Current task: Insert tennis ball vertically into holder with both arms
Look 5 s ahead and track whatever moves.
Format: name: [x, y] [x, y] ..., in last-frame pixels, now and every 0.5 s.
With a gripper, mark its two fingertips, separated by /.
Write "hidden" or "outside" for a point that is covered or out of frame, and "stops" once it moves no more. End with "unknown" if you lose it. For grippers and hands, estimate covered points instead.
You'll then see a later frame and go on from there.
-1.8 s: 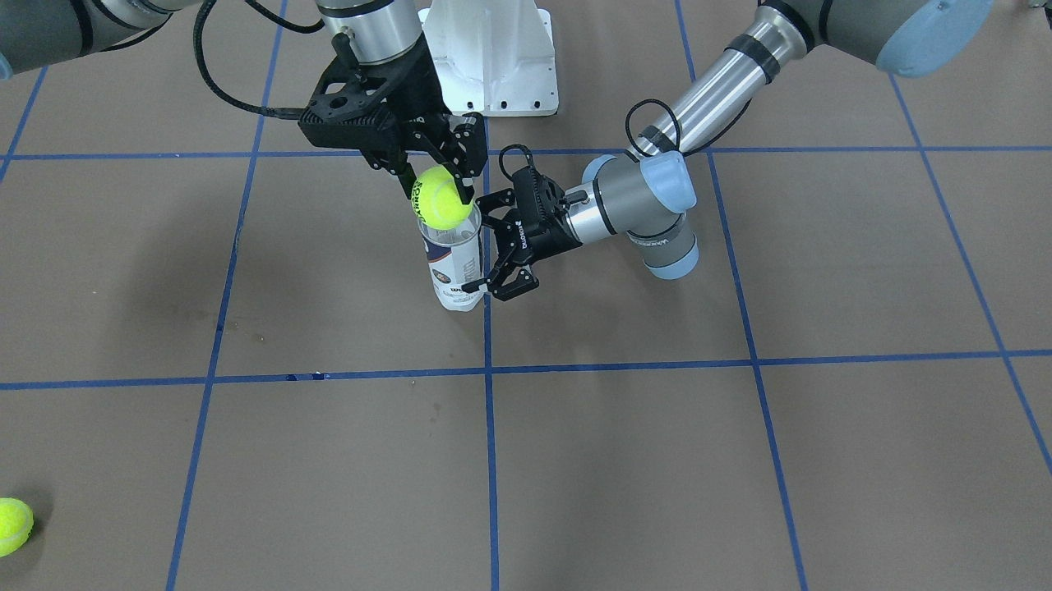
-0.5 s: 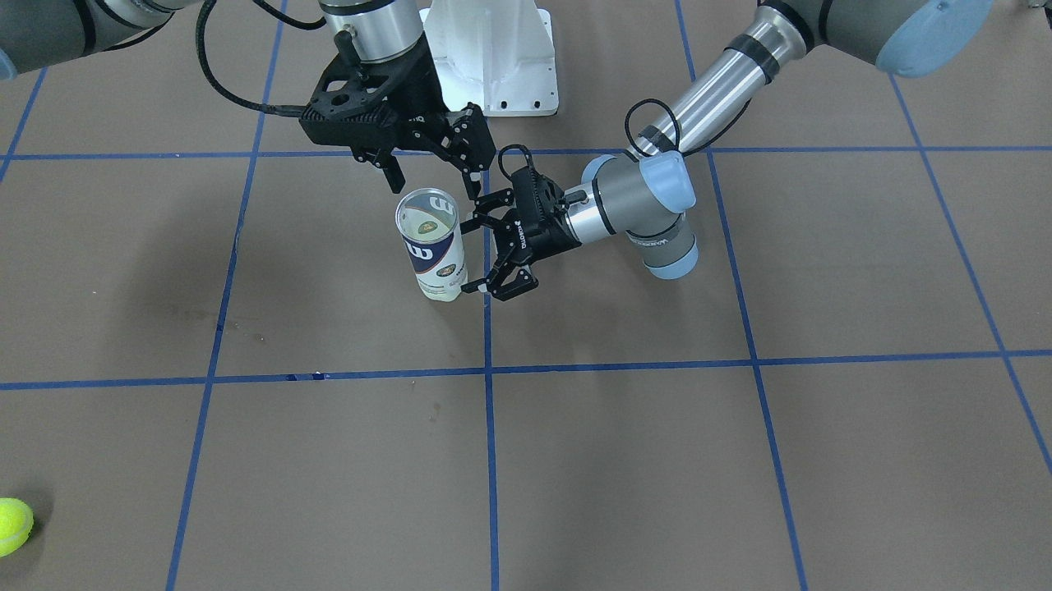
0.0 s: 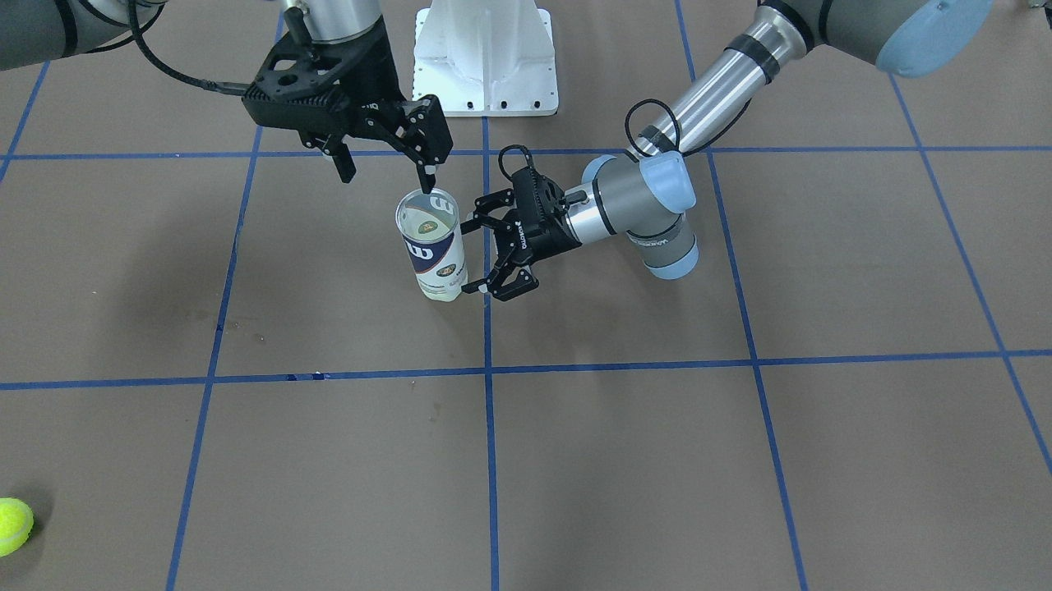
tennis ball can: [432, 245] [433, 243] [431, 240] [423, 235] [414, 230] [416, 231] [424, 236] [431, 241] stops
robot's left gripper: [463, 288]/[454, 235] [460, 282]/[451, 229] [452, 275]/[445, 221] [440, 268]/[433, 215] [437, 267]/[430, 214] [439, 270]/[431, 217] [445, 279]/[436, 225] stops
robot's right gripper: [431, 187]/[356, 178] [361, 179]/[281, 169] [250, 214]/[162, 208] [98, 300]/outside [45, 372]/outside [40, 377]/outside [31, 377]/outside outside outside outside outside

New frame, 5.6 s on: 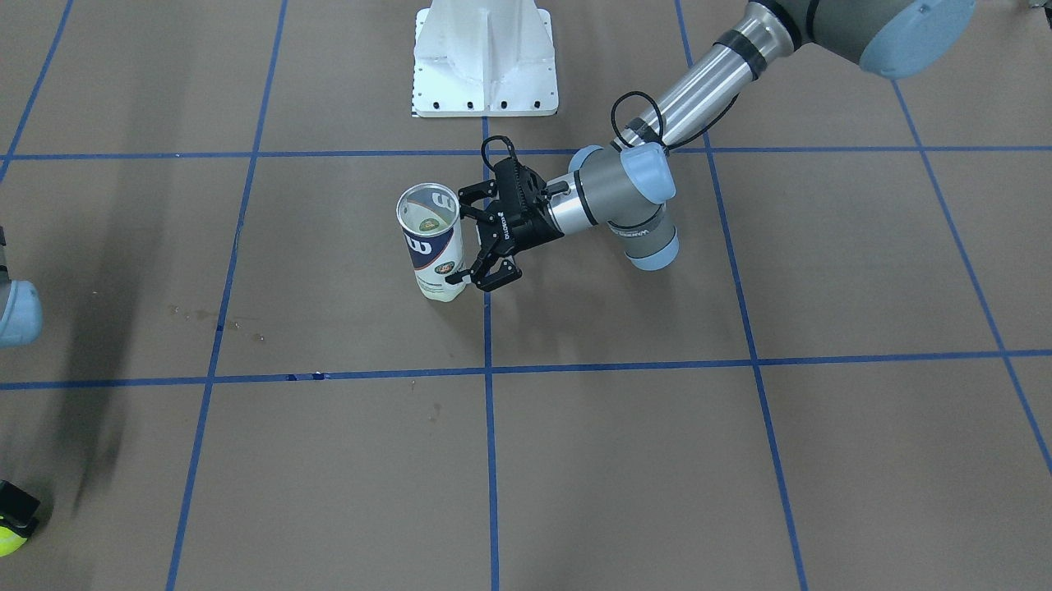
yellow tennis ball: [5, 525] [4, 518] [3, 503] [2, 488] [36, 435] [115, 335] [194, 234] [264, 212] [335, 193] [405, 173] [408, 178]
robot's right gripper: [32, 532]/outside [34, 526]/outside [21, 536]/outside [17, 509]/outside [46, 439]/outside [107, 326]/[51, 322] [232, 237]/[180, 235] [389, 163]/[339, 158] [427, 160]/[378, 153] [440, 177]/[390, 169] [441, 179]/[391, 172]

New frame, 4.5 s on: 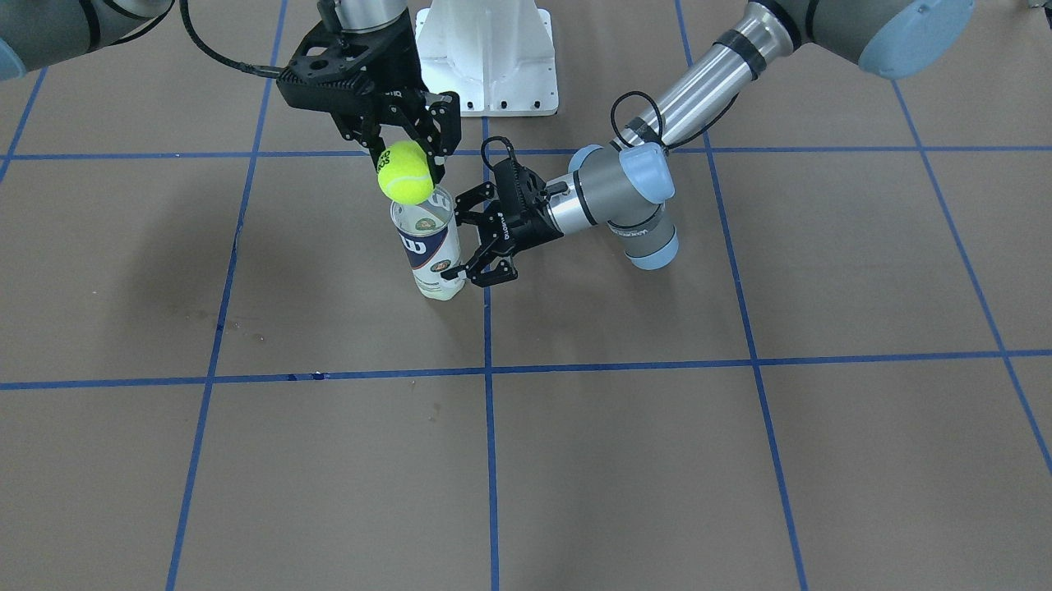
yellow tennis ball: [408, 172] [409, 178] [410, 186] [422, 215] [432, 240] stops
robot's left gripper: [442, 275]/[435, 232] [442, 275]/[435, 232] [442, 275]/[435, 232] [444, 277]/[436, 228] [446, 278]/[436, 223] [447, 276]/[436, 221] [461, 278]/[452, 222] [500, 282]/[491, 225] [535, 305]/[522, 245] [599, 367]/[573, 305] [726, 437]/[679, 374]
robot's right gripper: [440, 177]/[390, 170] [441, 179]/[391, 172] [446, 177]/[381, 167] [450, 173]/[380, 164] [450, 170]/[381, 161] [442, 166]/[371, 158] [437, 169]/[366, 160] [430, 171]/[359, 162] [394, 186]/[321, 175] [297, 225]/[218, 213] [141, 295]/[49, 281]

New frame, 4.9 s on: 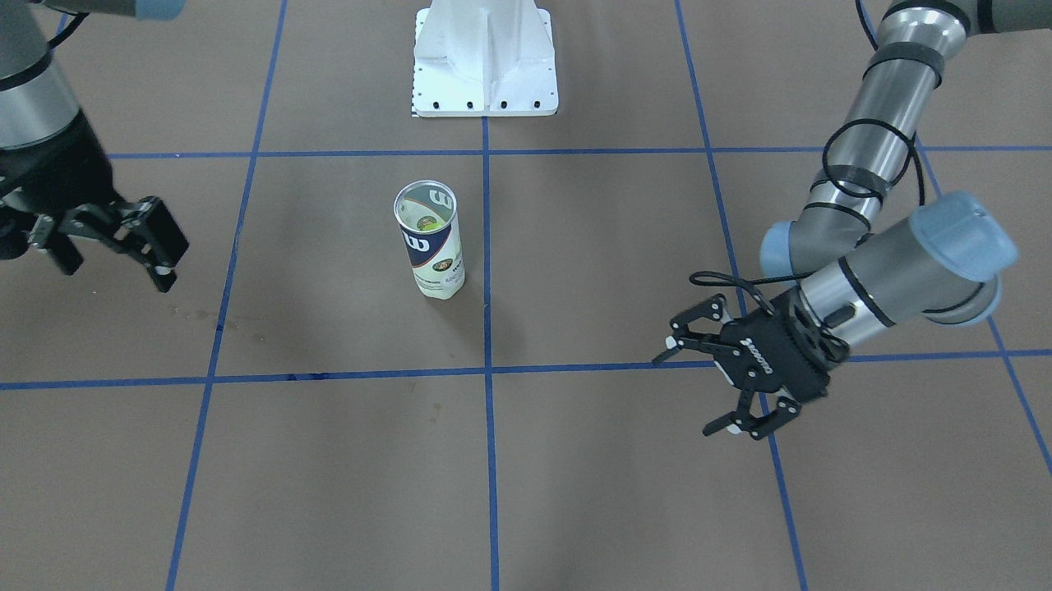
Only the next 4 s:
robot's left gripper: [706, 428]/[661, 365] [894, 475]/[828, 418] outside/[1040, 423] outside outside outside outside outside outside
robot's right gripper: [168, 286]/[78, 272] outside outside outside outside outside outside stops

